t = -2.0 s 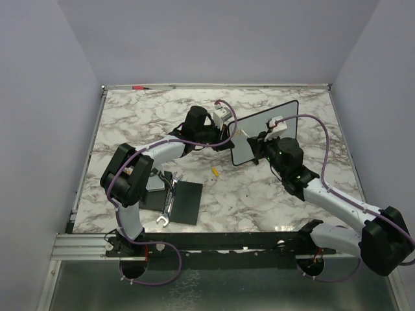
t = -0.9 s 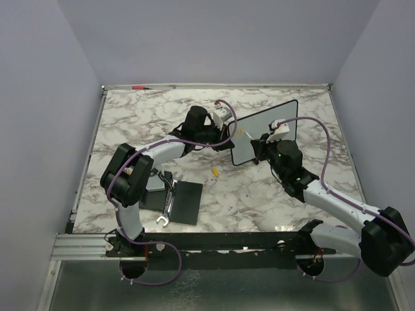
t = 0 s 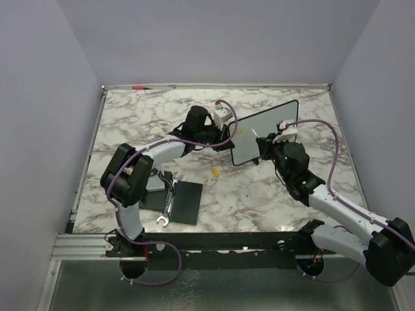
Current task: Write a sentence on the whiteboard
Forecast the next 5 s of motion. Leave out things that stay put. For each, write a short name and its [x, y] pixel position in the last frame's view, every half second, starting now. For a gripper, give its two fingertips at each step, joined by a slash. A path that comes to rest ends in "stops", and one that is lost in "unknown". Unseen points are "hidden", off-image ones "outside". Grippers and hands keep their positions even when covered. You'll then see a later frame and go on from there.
white marker pen: [259, 138] [260, 139] [261, 137] [261, 135] [260, 136] [260, 137] [260, 136] [260, 135] [262, 134] [263, 132] [262, 129]
robot's right gripper: [259, 138]/[260, 137] [260, 138]/[261, 138] [261, 135]/[262, 135] [260, 133]/[261, 133] [258, 135]/[259, 134] [259, 138]/[260, 138] [261, 135]/[261, 135] [260, 133]/[261, 133] [262, 136]/[263, 136] [265, 132]/[266, 132] [262, 128]/[263, 128]

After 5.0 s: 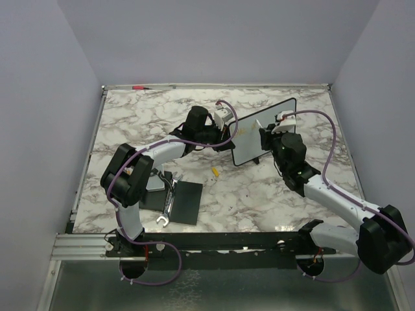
white marker pen: [262, 129] [262, 133] [263, 139] [265, 127] [264, 127] [265, 135] [266, 135] [285, 130] [285, 128] [278, 130] [276, 130]
robot's right gripper: [262, 128]/[263, 128] [262, 133]/[263, 133] [264, 138]/[265, 137] [264, 126]/[265, 126] [264, 126]/[265, 126] [264, 135]/[265, 135] [267, 135]/[268, 135] [288, 129]/[289, 129] [284, 128]/[285, 128] [278, 129]/[278, 129] [276, 130]/[277, 130]

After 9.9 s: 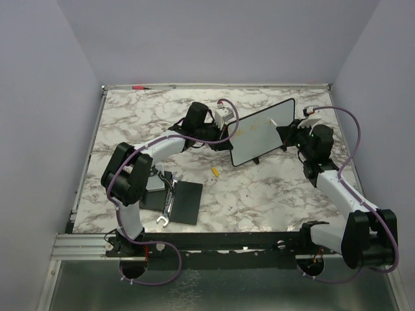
robot's right gripper: [279, 127]/[280, 127] [280, 129]/[281, 129] [280, 130]/[280, 130] [280, 129]/[280, 129] [281, 125]/[282, 125] [282, 125]/[283, 125] [283, 123]/[284, 123] [288, 122]/[289, 122] [288, 123]/[289, 123] [284, 126]/[285, 126] [282, 127]/[283, 127]

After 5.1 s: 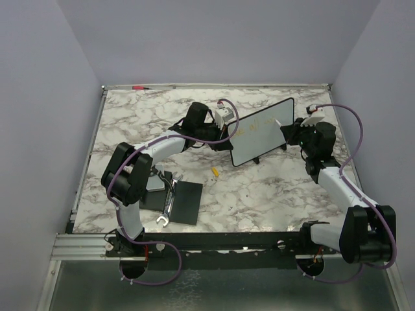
white marker pen: [283, 128] [283, 130] [285, 126] [286, 125] [286, 124] [286, 124] [287, 124] [287, 125] [288, 125] [289, 122] [289, 126]
robot's right gripper: [282, 127]/[283, 127] [283, 130]/[284, 130] [285, 126]/[286, 126] [284, 126]/[285, 126] [287, 124]/[287, 124] [286, 124]/[287, 124] [287, 124]/[288, 124] [287, 126]/[288, 126] [288, 125]/[289, 125] [289, 121]/[290, 121] [289, 126]/[289, 126]

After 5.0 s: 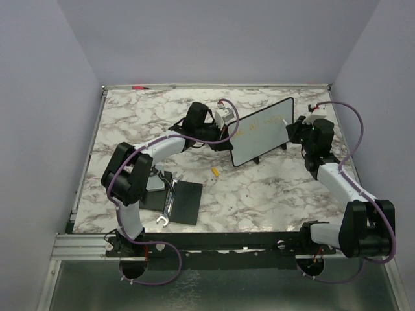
white marker pen: [289, 126] [290, 124] [290, 123] [290, 124] [289, 125] [291, 118] [292, 119] [292, 123] [295, 121] stops
robot's right gripper: [289, 126]/[289, 126] [291, 123]/[292, 123] [291, 122]/[291, 122] [290, 123]/[291, 123] [290, 126]/[290, 126] [291, 117]/[292, 117] [292, 120]/[293, 120] [292, 125]/[292, 125] [296, 121]/[297, 121] [295, 117]/[296, 117] [292, 120]/[293, 120]

